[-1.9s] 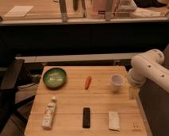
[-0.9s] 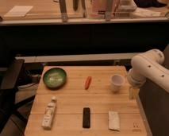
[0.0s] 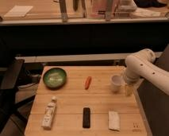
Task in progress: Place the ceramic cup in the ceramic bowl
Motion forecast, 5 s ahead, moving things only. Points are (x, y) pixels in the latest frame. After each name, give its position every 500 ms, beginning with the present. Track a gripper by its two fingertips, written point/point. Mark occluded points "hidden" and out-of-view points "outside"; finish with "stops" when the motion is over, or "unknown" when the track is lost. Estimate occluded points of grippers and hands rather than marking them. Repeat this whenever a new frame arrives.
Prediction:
white ceramic cup: (117, 83) (117, 83) (117, 83) (117, 83) (117, 83) (117, 83) (117, 83) (117, 83) (116, 83) (116, 83) (112, 82)
robot's right gripper: (126, 96)/(121, 78) (125, 95)/(119, 78) (123, 95)/(116, 78) (122, 94)/(115, 78) (121, 94)/(114, 78) (121, 94)/(113, 79) (120, 95)/(113, 80) (118, 94)/(113, 82) (117, 94)/(112, 83) (115, 94)/(110, 84) (112, 90)/(109, 84)

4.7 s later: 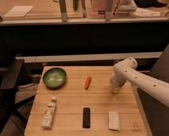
white ceramic cup: (116, 83) (110, 82) (105, 81) (100, 79) (95, 77) (89, 76) (82, 74) (77, 74) (72, 74) (65, 73) (63, 73)
robot's right gripper: (114, 93)/(110, 84) (111, 90)/(108, 84) (105, 84)/(104, 83) (101, 82)/(100, 81) (97, 79)/(96, 78) (92, 78)/(91, 76) (83, 76)/(82, 75) (77, 76)/(76, 75) (73, 75)/(72, 74) (67, 75)/(66, 74) (65, 74)/(64, 73)

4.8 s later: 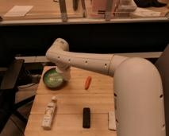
white ceramic cup: (64, 73) (61, 73) (60, 73) (59, 74) (58, 74) stops
robot's right gripper: (66, 74)/(65, 73) (64, 75)/(63, 74) (62, 75)/(61, 74) (61, 75)/(60, 74) (60, 76)/(59, 75) (60, 76)/(59, 75) (60, 77)/(59, 76) (60, 77)/(59, 76) (61, 77)/(59, 76) (62, 78)/(58, 75) (62, 79)/(57, 75)

